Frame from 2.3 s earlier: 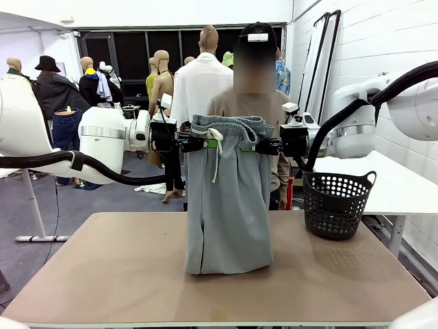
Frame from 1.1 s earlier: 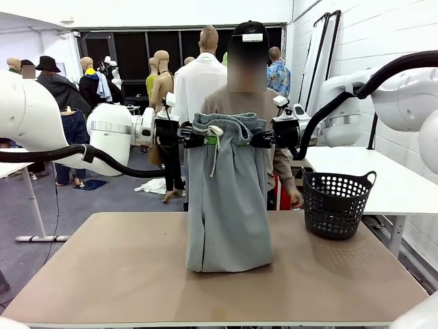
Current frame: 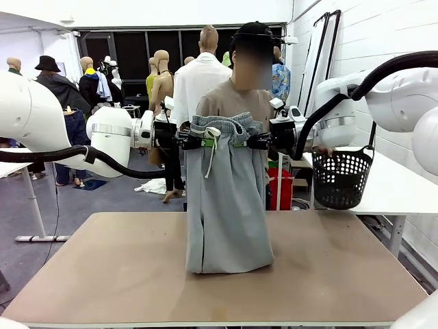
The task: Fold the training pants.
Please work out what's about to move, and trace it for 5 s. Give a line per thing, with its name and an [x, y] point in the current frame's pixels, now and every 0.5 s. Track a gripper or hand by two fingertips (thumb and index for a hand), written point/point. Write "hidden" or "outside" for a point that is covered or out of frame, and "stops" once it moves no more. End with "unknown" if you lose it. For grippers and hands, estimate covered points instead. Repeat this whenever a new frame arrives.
grey training pants: [228, 195] [228, 180] [229, 164] [226, 175] [225, 187] [224, 196] [224, 204] [224, 206] [223, 217] [224, 228] [225, 238]
black perforated basket: [341, 178] [348, 168] [356, 159] [356, 167] stops
hand on the right: [329, 150]/[331, 156] [332, 147]/[332, 156] [335, 145]/[333, 155] [336, 151]/[335, 162] [335, 154]/[334, 165] outside outside [286, 204]/[289, 210] outside outside outside
robot's left gripper: [214, 143]/[213, 142] [214, 135]/[214, 134] [215, 123]/[215, 123] [215, 130]/[214, 129] [214, 147]/[214, 147] [211, 165]/[211, 164] [210, 175]/[210, 175] [211, 174]/[210, 174] [208, 192]/[207, 192] [208, 214]/[207, 215] [209, 220]/[208, 221]
robot's right gripper: [234, 143]/[234, 143] [232, 136]/[232, 136] [230, 122]/[230, 123] [228, 130]/[229, 131] [231, 145]/[231, 145] [229, 162]/[229, 162] [229, 172]/[229, 172] [229, 172]/[230, 172] [230, 189]/[230, 190] [232, 210]/[232, 210] [235, 216]/[235, 216]

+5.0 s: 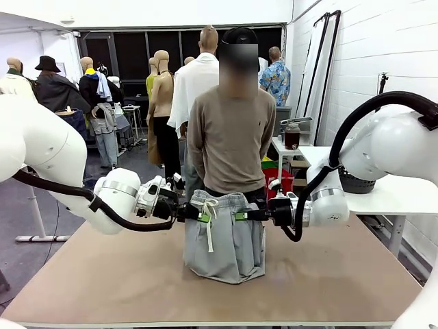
robot's left gripper: [209, 220]/[208, 221] [211, 220]/[210, 221] [211, 220]/[210, 221] [217, 219]/[217, 220] [219, 223]/[218, 224] [219, 228]/[219, 229] [220, 231]/[219, 232] [215, 232]/[213, 235] [209, 222]/[203, 231] [199, 211]/[189, 224] [200, 211]/[189, 225]
robot's right gripper: [235, 216]/[235, 216] [235, 217]/[235, 217] [235, 217]/[235, 217] [240, 217]/[240, 217] [242, 222]/[242, 222] [242, 226]/[242, 225] [243, 228]/[243, 227] [250, 229]/[248, 226] [263, 225]/[257, 216] [268, 223]/[259, 214] [269, 222]/[260, 213]

